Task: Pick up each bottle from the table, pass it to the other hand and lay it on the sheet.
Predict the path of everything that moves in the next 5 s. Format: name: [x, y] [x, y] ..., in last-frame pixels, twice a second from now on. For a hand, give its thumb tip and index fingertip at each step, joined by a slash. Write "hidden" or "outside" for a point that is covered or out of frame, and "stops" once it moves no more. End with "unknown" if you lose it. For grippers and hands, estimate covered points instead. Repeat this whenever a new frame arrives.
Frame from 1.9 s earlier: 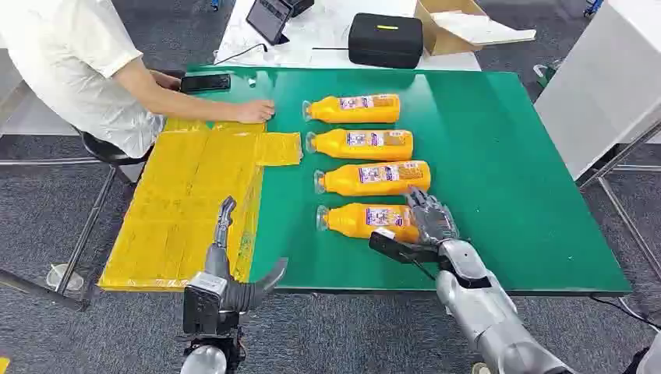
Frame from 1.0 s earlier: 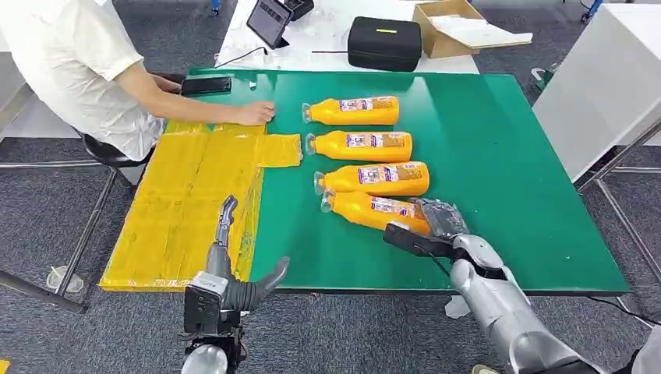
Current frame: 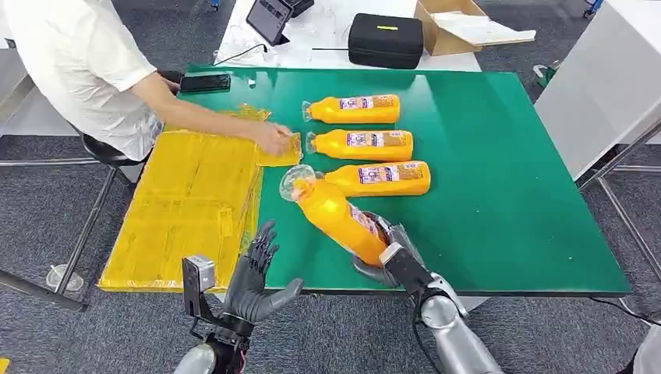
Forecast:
orange detergent bottle: [340, 219] [287, 238] [272, 236] [258, 235] [241, 231] [191, 210] [206, 213] [213, 219] [214, 222] [214, 222] [214, 215]
orange detergent bottle: [375, 179] [375, 179] [380, 195] [386, 212] [389, 222] stops
left robot hand: [301, 281]/[272, 222] [305, 263]/[258, 219] [290, 252]/[245, 217] [276, 241]/[231, 216] [259, 231]/[215, 210] [213, 222]/[180, 185] [232, 226]/[221, 188] [241, 233]/[242, 190] [255, 228]/[256, 172] [286, 265]/[286, 200] [302, 280]/[295, 212]
right robot hand: [353, 259]/[365, 213] [310, 281]/[316, 228] [311, 279]/[322, 221] [313, 276]/[327, 214] [319, 272]/[342, 211] [354, 253]/[392, 194] [342, 250]/[376, 189] [332, 253]/[361, 192] [334, 266]/[341, 212] [389, 260]/[395, 208] [414, 253]/[418, 199]
person's right hand: [292, 133]/[290, 146] [332, 165]/[325, 197] [324, 176]/[317, 205] [316, 187]/[309, 213] [304, 188]/[301, 211] [283, 136]/[289, 151] [277, 125]/[286, 139] [278, 126]/[287, 139] [277, 125]/[286, 139] [277, 124]/[286, 138] [265, 116]/[271, 132]

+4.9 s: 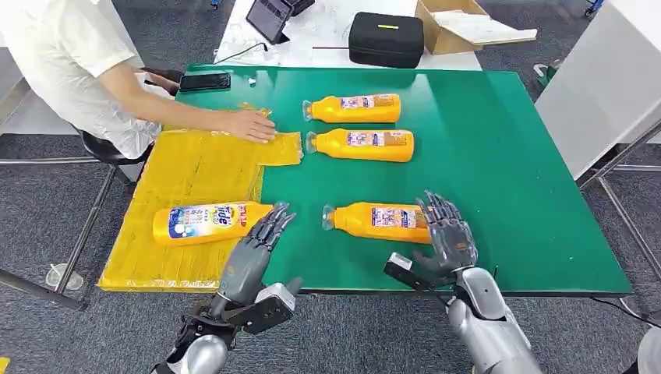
orange detergent bottle: [214, 222] [217, 188] [220, 154] [222, 131] [224, 116] stops
orange detergent bottle: [389, 222] [389, 219] [388, 215] [380, 209] [369, 201] [343, 206] [318, 211] [299, 219] [282, 227] [244, 215] [236, 216]
orange detergent bottle: [362, 145] [362, 145] [362, 145] [362, 145] [362, 145] [362, 145] [362, 145] [362, 145] [362, 145] [362, 145] [375, 188]
left robot hand: [301, 280]/[294, 213] [307, 279]/[297, 210] [313, 277]/[300, 207] [316, 275]/[299, 202] [318, 272]/[295, 195] [317, 266]/[289, 198] [316, 260]/[283, 201] [316, 253]/[286, 197] [315, 247]/[290, 191] [276, 220]/[227, 198] [260, 224]/[234, 196]
right robot hand: [415, 254]/[418, 200] [410, 247]/[415, 196] [406, 240]/[412, 191] [399, 236]/[405, 191] [390, 236]/[395, 194] [360, 245]/[367, 201] [330, 254]/[339, 207] [311, 265]/[323, 215] [295, 277]/[309, 222] [291, 283]/[304, 213] [345, 256]/[371, 196]
person's right hand: [268, 115]/[277, 130] [250, 121]/[250, 138] [232, 128]/[223, 146] [226, 110]/[219, 126] [227, 76]/[230, 88] [230, 77]/[232, 88] [232, 78]/[233, 88] [231, 78]/[233, 87] [230, 77]/[232, 87] [315, 124]/[313, 144] [327, 170]/[316, 194]

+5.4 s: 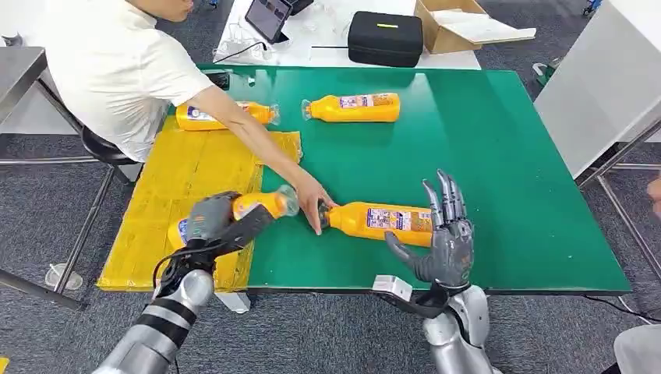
orange detergent bottle: [229, 217] [229, 218] [228, 218] [228, 218] [223, 182] [218, 147] stops
orange detergent bottle: [385, 222] [385, 222] [385, 222] [385, 222] [385, 222] [384, 221] [381, 218] [377, 213] [376, 207] [332, 209] [287, 212]
left robot hand: [248, 226]/[239, 194] [241, 237]/[244, 191] [243, 238]/[244, 188] [259, 240]/[256, 193] [260, 248]/[258, 199] [276, 261]/[273, 200] [304, 270]/[298, 200] [310, 268]/[303, 196] [312, 266]/[305, 193] [305, 259]/[286, 203] [299, 252]/[268, 212]
right robot hand: [387, 233]/[424, 182] [364, 237]/[393, 182] [370, 245]/[391, 191] [392, 254]/[407, 202] [413, 255]/[424, 203] [419, 253]/[428, 199] [409, 244]/[416, 191] [398, 238]/[403, 191] [398, 230]/[402, 192] [357, 241]/[361, 196] [316, 251]/[321, 200]
person's right hand: [337, 207]/[319, 233] [322, 181]/[312, 204] [282, 138]/[285, 153] [216, 165]/[214, 182] [196, 171]/[189, 190] [201, 103]/[196, 116] [219, 70]/[221, 77] [232, 86]/[234, 94] [236, 89]/[237, 97] [276, 100]/[273, 111] [316, 112]/[309, 124]

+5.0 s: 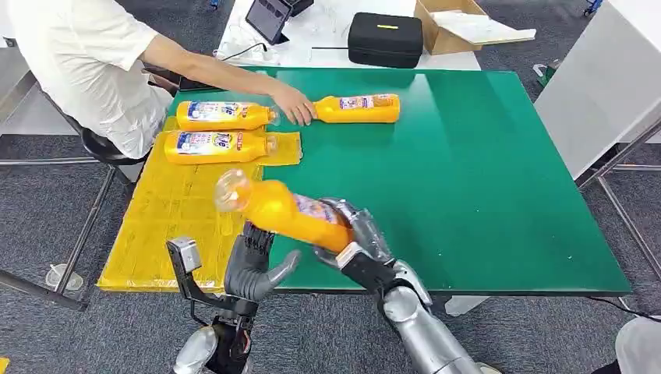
orange detergent bottle: [287, 212] [270, 219] [259, 223] [224, 215] [165, 205] [196, 226] stops
orange detergent bottle: [354, 108] [369, 124] [378, 162] [376, 201] [375, 212] stops
left robot hand: [299, 252]/[268, 212] [293, 242]/[269, 199] [289, 233]/[262, 195] [254, 226]/[221, 192] [194, 218]/[170, 177] [215, 240]/[215, 201] [221, 242]/[227, 194] [237, 240]/[241, 191] [256, 234]/[253, 184] [274, 234]/[258, 178] [294, 245]/[261, 183]
right robot hand: [316, 251]/[321, 200] [299, 260]/[304, 208] [285, 269]/[289, 211] [315, 270]/[327, 204] [370, 262]/[397, 193] [368, 258]/[393, 198] [367, 253]/[381, 198] [372, 252]/[380, 201] [385, 252]/[390, 202] [401, 249]/[403, 199] [414, 244]/[409, 195]
person's right hand: [316, 112]/[309, 124] [328, 128]/[322, 142] [332, 160]/[325, 175] [325, 191]/[317, 207] [322, 198]/[315, 220] [305, 163]/[297, 181] [264, 75]/[267, 83] [209, 54]/[214, 51] [180, 50]/[182, 44] [172, 44]/[174, 39] [169, 45]/[171, 40]

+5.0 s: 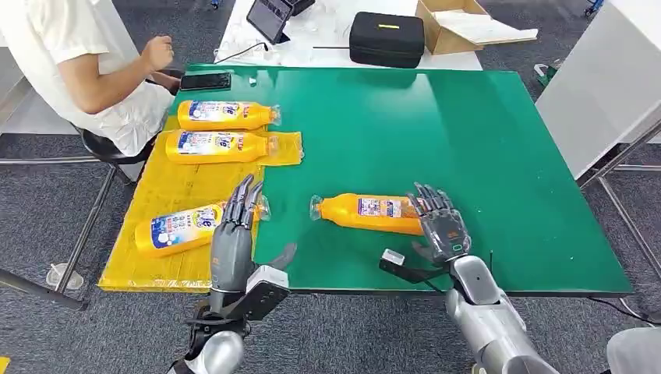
orange detergent bottle: [198, 226] [198, 226] [198, 226] [198, 224] [198, 191] [200, 176] stops
orange detergent bottle: [375, 212] [375, 212] [375, 209] [373, 203] [361, 201] [335, 189] [292, 213] [284, 220] [287, 222] [260, 220] [217, 207]
left robot hand: [294, 245]/[261, 183] [304, 243]/[269, 178] [310, 241]/[275, 176] [313, 241]/[278, 175] [316, 242]/[274, 175] [302, 239]/[259, 193] [313, 244]/[262, 203] [314, 242]/[263, 208] [309, 239]/[264, 208] [283, 230]/[245, 197] [236, 220]/[220, 177]
right robot hand: [414, 244]/[409, 195] [402, 238]/[397, 189] [395, 231]/[393, 188] [392, 224]/[394, 190] [384, 234]/[389, 194] [343, 234]/[360, 185] [310, 263]/[320, 208] [300, 276]/[311, 221] [301, 285]/[313, 222] [322, 268]/[336, 201] [362, 225]/[413, 170]
person's right hand: [169, 45]/[171, 40] [177, 50]/[180, 44] [189, 112]/[188, 119] [203, 204]/[195, 230] [207, 173]/[193, 198] [214, 75]/[215, 85] [251, 79]/[254, 87] stops

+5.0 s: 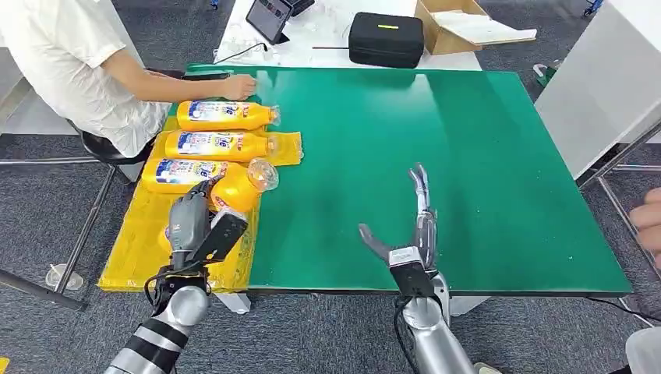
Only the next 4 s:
orange detergent bottle: [217, 207] [211, 212] [205, 218] [199, 224] stops
left robot hand: [236, 220]/[220, 177] [241, 226]/[229, 184] [246, 232]/[237, 192] [251, 239]/[246, 199] [249, 255]/[247, 199] [269, 258]/[242, 194] [273, 251]/[223, 191] [261, 249]/[206, 194] [254, 256]/[200, 202]
right robot hand: [362, 225]/[413, 170] [365, 228]/[417, 175] [369, 231]/[421, 179] [373, 235]/[426, 183] [378, 238]/[431, 187] [386, 242]/[441, 190] [386, 249]/[439, 196] [380, 260]/[431, 207] [374, 273]/[431, 217]

